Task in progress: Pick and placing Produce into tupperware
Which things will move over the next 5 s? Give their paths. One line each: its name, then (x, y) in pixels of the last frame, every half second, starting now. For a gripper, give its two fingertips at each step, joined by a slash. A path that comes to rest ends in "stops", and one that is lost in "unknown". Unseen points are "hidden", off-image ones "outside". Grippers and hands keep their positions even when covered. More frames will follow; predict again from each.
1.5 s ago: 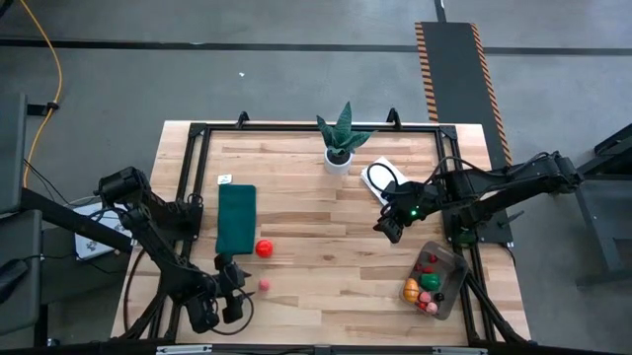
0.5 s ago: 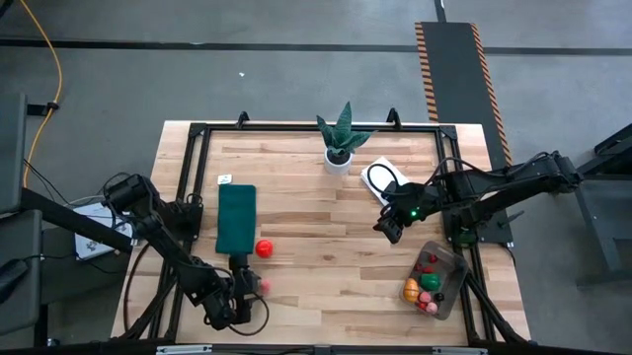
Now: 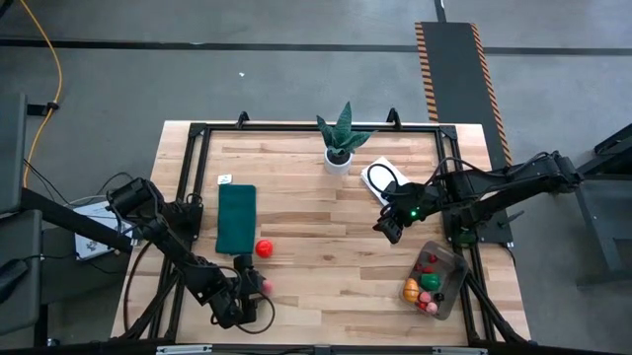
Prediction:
small pink toy fruit: (266, 286) (266, 286) (266, 287) (267, 288) (270, 290) (284, 273) (289, 247) (286, 220) (283, 190) (283, 170) (293, 168)
robot's left gripper: (266, 280)/(267, 297) (267, 282)/(268, 298) (267, 282)/(269, 296) (267, 285)/(268, 294) (272, 287)/(272, 296) (287, 269)/(288, 279) (292, 240)/(294, 250) (288, 216)/(290, 227) (286, 181)/(288, 193) (286, 162)/(287, 175) (293, 159)/(294, 171)
robot's right gripper: (374, 228)/(378, 222) (374, 227)/(378, 221) (374, 227)/(378, 221) (374, 227)/(378, 221) (373, 227)/(377, 221) (368, 226)/(372, 220) (363, 226)/(366, 219) (358, 219)/(361, 213) (351, 205)/(354, 200) (347, 189)/(349, 185) (345, 172)/(346, 170)

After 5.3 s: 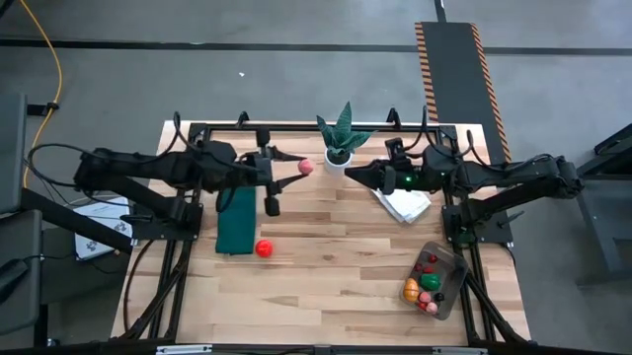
small pink toy fruit: (305, 167) (324, 174) (328, 174) (332, 175) stops
robot's left gripper: (307, 161)/(309, 173) (325, 167)/(326, 180) (332, 167)/(333, 180) (334, 168)/(335, 181) (334, 168)/(335, 181) (336, 172)/(337, 185) (338, 173)/(338, 186) (338, 171)/(339, 184) (337, 170)/(338, 183) (337, 170)/(338, 182) (336, 165)/(339, 183)
robot's right gripper: (345, 172)/(344, 171) (346, 171)/(344, 170) (345, 174)/(342, 172) (337, 177)/(333, 175) (331, 179)/(327, 177) stops

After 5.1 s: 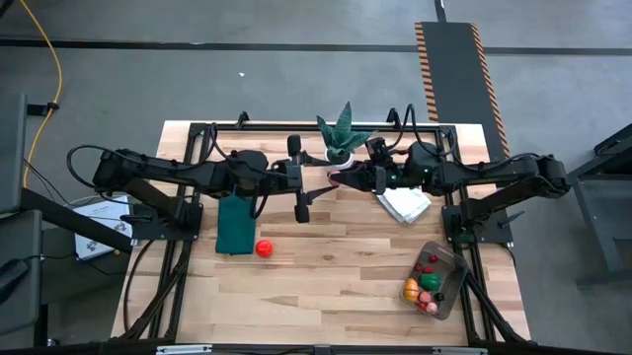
small pink toy fruit: (335, 178) (335, 177) (340, 176) (368, 179) (392, 195) hidden hidden hidden hidden hidden hidden
robot's left gripper: (336, 163)/(339, 183) (333, 163)/(335, 184) (321, 166)/(321, 187) (309, 168)/(309, 188) (307, 166)/(308, 186) stops
robot's right gripper: (331, 178)/(328, 176) (331, 176)/(329, 175) (335, 174)/(333, 173) (361, 176)/(360, 174) (391, 200)/(391, 199) (408, 228)/(409, 227) (425, 246)/(428, 244) (431, 253)/(435, 250) (435, 262)/(441, 258) (433, 269)/(439, 265) (427, 278)/(434, 274)

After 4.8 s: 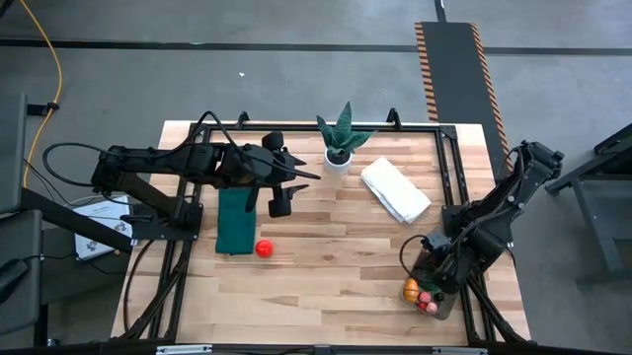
robot's left gripper: (305, 164)/(308, 184) (302, 166)/(304, 186) (303, 167)/(304, 186) (300, 168)/(302, 187) (300, 168)/(302, 187) (299, 169)/(300, 188) (274, 158)/(276, 178) (240, 162)/(242, 181) (215, 176)/(215, 192) (220, 208)/(218, 222) (231, 224)/(229, 239)
robot's right gripper: (429, 276)/(436, 272) (424, 285)/(431, 280) (423, 295)/(430, 291) (424, 295)/(431, 291) (422, 295)/(431, 290) (421, 296)/(431, 289) (415, 288)/(424, 282) (389, 267)/(396, 263) (367, 251)/(374, 247) (360, 241)/(367, 238) (358, 240)/(364, 238)

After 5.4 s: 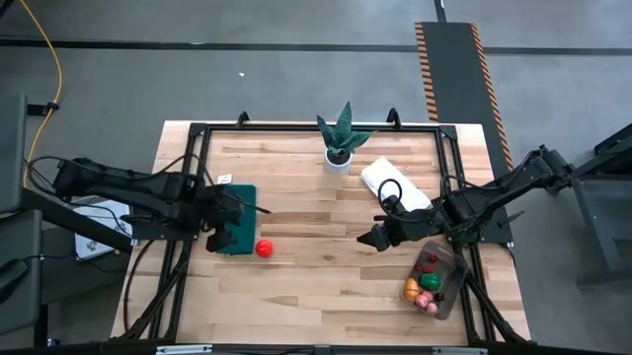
robot's left gripper: (240, 226)/(238, 243) (250, 231)/(248, 249) (259, 231)/(256, 250) (263, 235)/(259, 253) (264, 237)/(259, 255) stops

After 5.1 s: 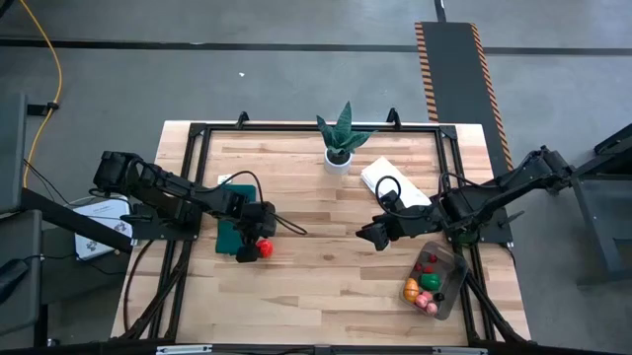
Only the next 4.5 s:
red toy tomato: (264, 248) (264, 248) (264, 248) (269, 247) (284, 240) (298, 228) (312, 212) (315, 197) (317, 182) (319, 178)
robot's left gripper: (267, 239)/(262, 257) (266, 240)/(262, 256) (266, 243)/(262, 257) (271, 242)/(267, 256) (287, 233)/(283, 249) (301, 221)/(297, 238) (314, 203)/(311, 222) (320, 182)/(318, 204) (320, 169)/(319, 193) (321, 166)/(319, 190)
robot's right gripper: (356, 233)/(362, 229) (357, 233)/(362, 229) (357, 232)/(362, 228) (357, 232)/(362, 228) (357, 232)/(362, 228) (357, 233)/(362, 227) (349, 221)/(351, 215) (369, 192)/(371, 187) (350, 191)/(348, 185) (346, 181)/(342, 175)

